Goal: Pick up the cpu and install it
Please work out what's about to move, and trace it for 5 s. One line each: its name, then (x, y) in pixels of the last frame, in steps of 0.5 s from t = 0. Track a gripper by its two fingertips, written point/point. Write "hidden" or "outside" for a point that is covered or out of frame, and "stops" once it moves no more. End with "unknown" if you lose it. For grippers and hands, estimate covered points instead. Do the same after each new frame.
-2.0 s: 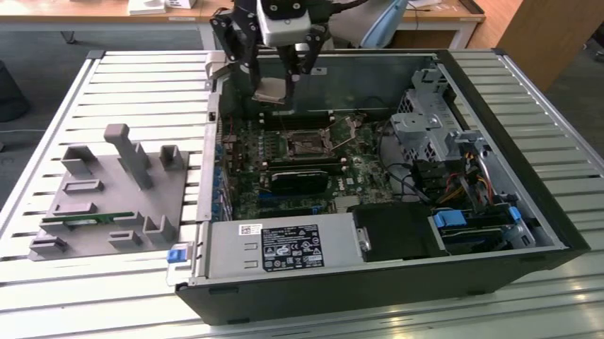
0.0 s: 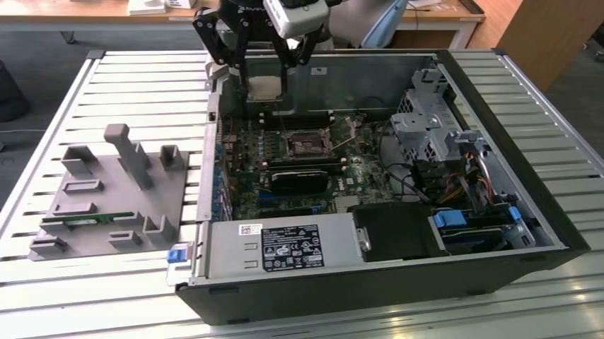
square silver CPU: (264, 89) (264, 89) (264, 89) (265, 89) (267, 89) (268, 90) (269, 90) (274, 92) (277, 94) (277, 98) (277, 101)
gripper: (282, 96)/(250, 96) (282, 96)/(250, 97) (282, 97)/(250, 97) (282, 97)/(250, 97) (283, 98)/(250, 97) (283, 100)/(251, 97) (288, 99)/(256, 97) (294, 100)/(263, 97) (294, 104)/(264, 100) (294, 108)/(265, 102) (294, 111)/(266, 104)

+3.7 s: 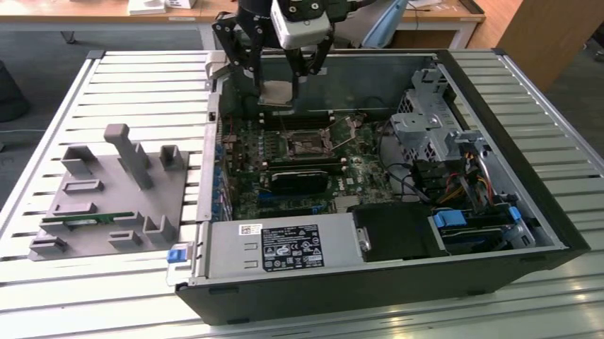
square silver CPU: (277, 92) (277, 96) (277, 99) (277, 102) (277, 104) (276, 105) (276, 107) (280, 107) (283, 107) (287, 104) (290, 102)
gripper: (294, 101)/(263, 98) (294, 106)/(264, 101) (294, 109)/(265, 103) (294, 113)/(266, 104) (293, 115)/(267, 106) (293, 117)/(268, 107) (293, 120)/(269, 108) (295, 120)/(271, 108) (299, 119)/(276, 107) (302, 117)/(278, 105) (305, 113)/(282, 102)

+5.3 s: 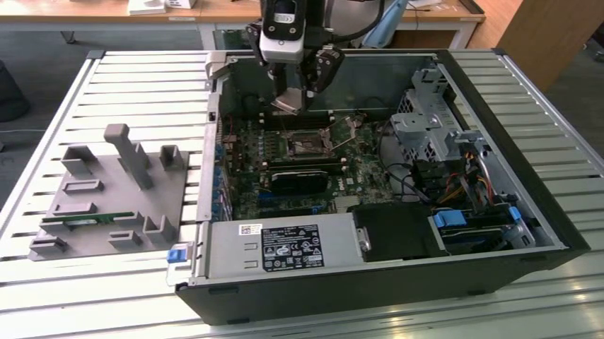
square silver CPU: (292, 101) (294, 101) (296, 103) (297, 105) (299, 107) (300, 109) (300, 111) (300, 114) (300, 116) stops
gripper: (306, 112)/(283, 101) (310, 111)/(288, 100) (311, 115)/(290, 102) (311, 117)/(291, 104) (312, 119)/(292, 106) (311, 121)/(293, 107) (312, 124)/(295, 109) (311, 126)/(296, 111) (310, 129)/(296, 114) (309, 133)/(297, 116) (308, 136)/(298, 119)

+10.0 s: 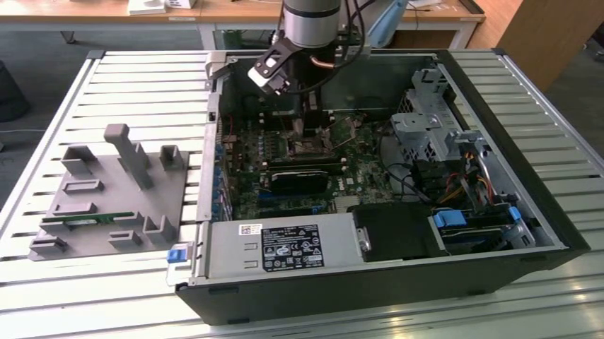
square silver CPU: (306, 126) (306, 129) (307, 132) (307, 135) (308, 137) (308, 138) stops
gripper: (309, 140)/(306, 124) (309, 142)/(307, 126) (309, 145)/(307, 129) (308, 148)/(306, 132) (308, 150)/(306, 134) (308, 152)/(306, 136) stops

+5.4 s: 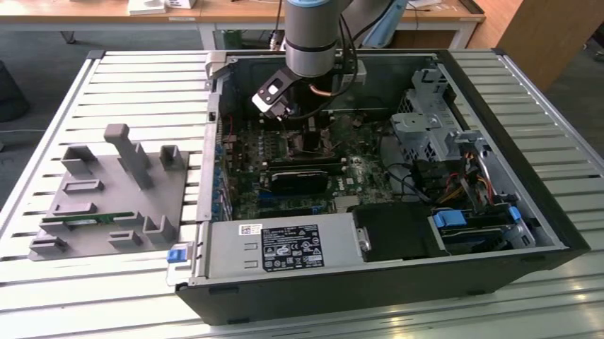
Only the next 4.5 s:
gripper: (308, 157)/(306, 140) (308, 157)/(306, 139) (308, 155)/(306, 136) (308, 150)/(307, 139) (308, 146)/(307, 142) (307, 144)/(307, 144) (307, 143)/(307, 143) (308, 142)/(308, 142) (308, 140)/(308, 139) (308, 136)/(308, 136)

